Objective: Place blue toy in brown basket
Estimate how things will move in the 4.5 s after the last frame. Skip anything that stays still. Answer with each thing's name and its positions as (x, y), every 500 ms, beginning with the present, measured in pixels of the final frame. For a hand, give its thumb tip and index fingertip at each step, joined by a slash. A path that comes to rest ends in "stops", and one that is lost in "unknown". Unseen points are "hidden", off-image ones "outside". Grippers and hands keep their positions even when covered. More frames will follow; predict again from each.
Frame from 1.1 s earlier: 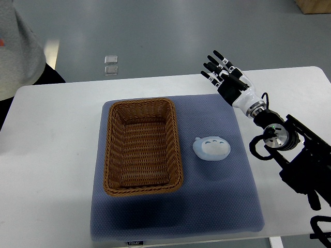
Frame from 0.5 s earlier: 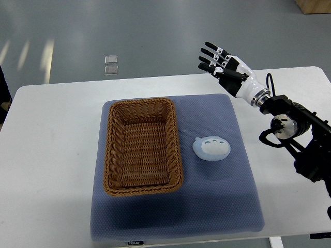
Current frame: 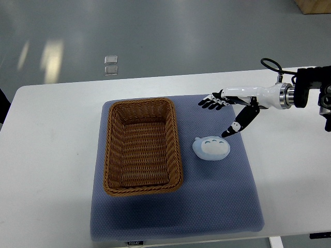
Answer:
light blue plush toy: (212, 148) (212, 148) (212, 148) (211, 150) (214, 121) (173, 119) (131, 127) (131, 144) stops
black and white robot hand: (223, 136)/(202, 107) (223, 155)/(203, 126) (221, 159)/(203, 130) (216, 159)/(203, 137) (218, 127)/(208, 109) (177, 123)/(167, 106) (136, 132)/(124, 113) (138, 156)/(120, 131) (170, 57)/(166, 44) (204, 33)/(198, 32)

